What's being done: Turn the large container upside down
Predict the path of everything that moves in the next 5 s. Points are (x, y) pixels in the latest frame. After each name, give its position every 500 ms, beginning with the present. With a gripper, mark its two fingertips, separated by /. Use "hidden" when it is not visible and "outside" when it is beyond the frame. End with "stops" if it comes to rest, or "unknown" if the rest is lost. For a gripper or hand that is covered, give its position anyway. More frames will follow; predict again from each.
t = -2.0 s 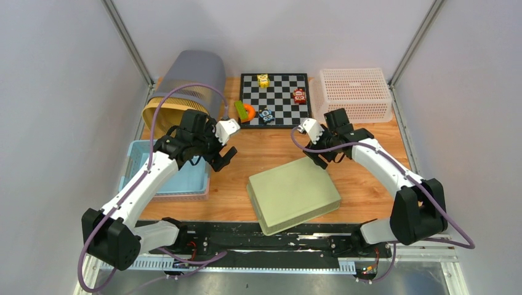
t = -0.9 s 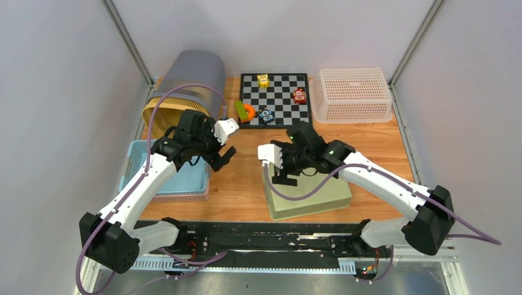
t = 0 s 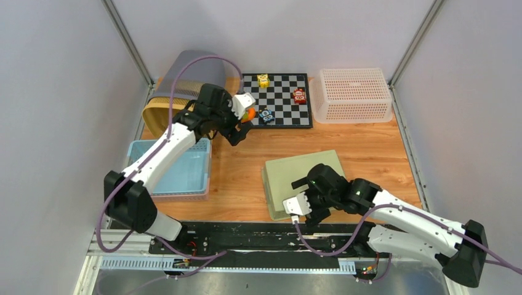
pale green basket: (306, 186) (304, 180) (304, 174) (306, 170) (312, 170) (319, 170) (325, 170) (335, 168) (349, 165) (360, 164) (375, 166)
robot's left gripper: (232, 119)/(246, 137) (250, 126)/(263, 144) (258, 135)/(269, 154) (270, 151)/(278, 171) (282, 152)/(291, 172) (234, 124)/(249, 145) (223, 138)/(236, 160) stops
robot's right gripper: (310, 209)/(301, 184) (320, 200)/(315, 175) (327, 183)/(331, 160) (339, 164)/(352, 143) (340, 142)/(360, 123) (293, 158)/(303, 135) (286, 163)/(293, 141) (307, 165)/(317, 144) (321, 164)/(334, 146) (333, 155)/(351, 143) (350, 154)/(370, 144)

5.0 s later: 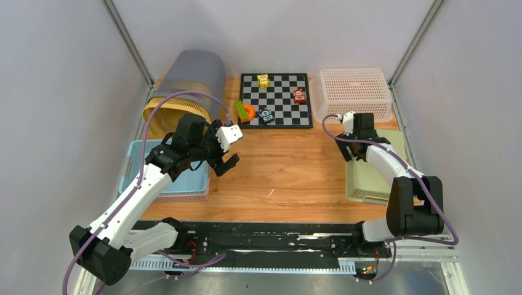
pale green basket: (376, 166) (381, 165) (388, 166) stops
nested blue and pink baskets: (166, 170) (166, 170) (166, 170) (166, 170) (167, 170) (175, 170) (214, 177) (228, 179) (234, 179) (242, 179) (266, 177)
robot's left gripper: (225, 141)/(236, 164) (225, 141)/(236, 164) (223, 139)/(235, 163) (201, 141)/(216, 162) (197, 156)/(213, 173) (214, 173)/(224, 190) (253, 182)/(255, 201) (270, 153)/(272, 176) (183, 120)/(206, 132) (171, 139)/(194, 146) (176, 144)/(198, 152)
robot's right gripper: (350, 154)/(371, 144) (353, 155)/(372, 143) (354, 158)/(373, 145) (321, 147)/(338, 126) (312, 155)/(327, 133) (312, 150)/(327, 127) (307, 154)/(319, 129) (303, 155)/(314, 131) (279, 174)/(287, 152) (281, 171)/(290, 150) (311, 169)/(320, 148)

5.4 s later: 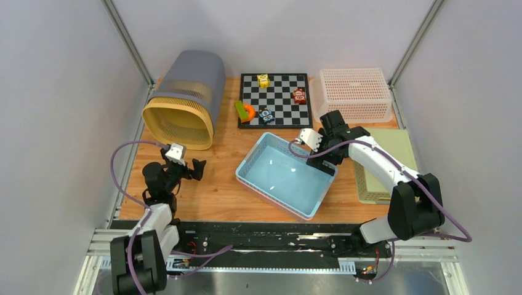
nested blue and pink baskets: (286, 175) (292, 174) (296, 172) (300, 170) (300, 170) (300, 170) (300, 171) (306, 166) (315, 142) (349, 102) (372, 94)
robot's left gripper: (185, 152)/(205, 160) (179, 145)/(200, 147) (183, 136)/(205, 139) stops
robot's right gripper: (325, 170)/(333, 149) (331, 168)/(339, 147) (338, 158)/(345, 136) (332, 153)/(338, 130) (311, 155)/(314, 136) (313, 158)/(315, 149) (319, 158)/(320, 157) (329, 156)/(329, 156) (341, 136)/(342, 136) (379, 101)/(380, 101) (405, 99)/(405, 99)

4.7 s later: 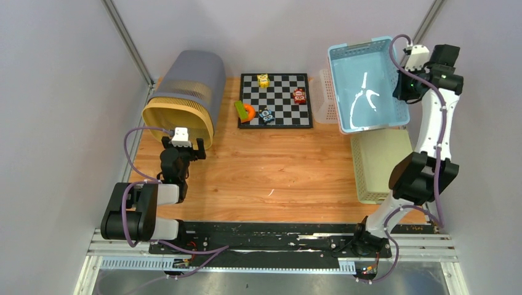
nested blue and pink baskets: (368, 86) (376, 100) (380, 108) (382, 112) stops
robot's left gripper: (180, 139)/(202, 140) (180, 139)/(202, 140) (180, 139)/(202, 140) (180, 139)/(202, 140) (180, 139)/(202, 140) (180, 139)/(202, 140) (180, 139)/(202, 140) (178, 138)/(201, 139) (161, 105)/(190, 110) (166, 117)/(188, 110) (173, 129)/(185, 115)
robot's right gripper: (394, 94)/(395, 94) (403, 105)/(404, 105) (406, 115)/(407, 115) (403, 115)/(412, 114) (411, 99)/(429, 94) (353, 112)/(371, 100) (295, 147)/(303, 128) (287, 161)/(292, 141) (282, 169)/(285, 147) stops

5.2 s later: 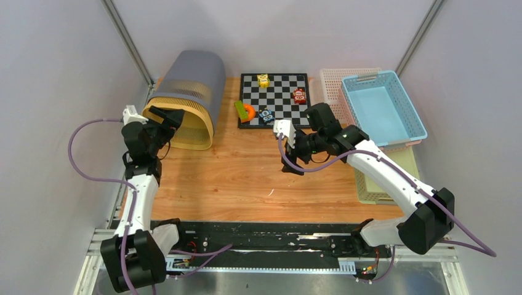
large grey and yellow bin: (186, 99) (186, 99) (184, 99) (181, 100) (175, 107) (169, 116) (164, 126) (163, 139) (183, 161) (195, 166) (195, 165)
robot's left gripper: (172, 124)/(182, 110) (171, 114)/(176, 105) (168, 105)/(169, 103) (167, 106)/(167, 106) (159, 106)/(159, 106) (151, 111)/(151, 110) (141, 113)/(141, 113) (151, 119)/(151, 119) (160, 110)/(160, 110) (176, 127)/(200, 153) (203, 158)/(215, 193)
robot's right gripper: (282, 170)/(285, 148) (282, 171)/(284, 149) (281, 171)/(284, 149) (281, 172)/(283, 150) (280, 174)/(281, 151) (279, 174)/(281, 151) (279, 173)/(280, 150) (268, 167)/(270, 144) (249, 160)/(253, 139) (245, 168)/(245, 144) (263, 172)/(263, 146)

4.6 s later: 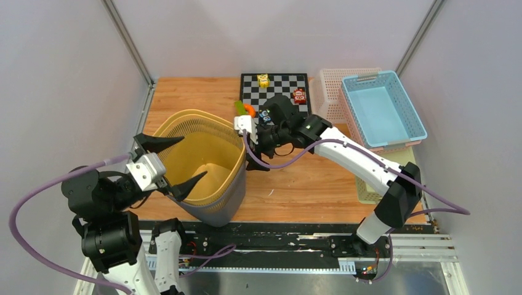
large grey and yellow bin: (197, 165) (195, 165) (197, 165) (180, 157) (175, 155) (175, 155) (174, 154) (167, 152) (158, 149) (150, 143) (152, 122)
robot's left gripper: (186, 137)/(207, 168) (205, 160)/(216, 195) (180, 126)/(202, 150) (161, 113)/(188, 130) (165, 101)/(193, 111) (182, 104)/(208, 117) (201, 120)/(221, 130) (198, 121)/(207, 126) (186, 118)/(195, 125) (180, 119)/(190, 125) (182, 121)/(182, 121)
robot's right gripper: (246, 169)/(245, 145) (268, 172)/(268, 147) (252, 172)/(255, 150) (216, 144)/(228, 129) (232, 139)/(247, 125) (267, 131)/(283, 118) stops

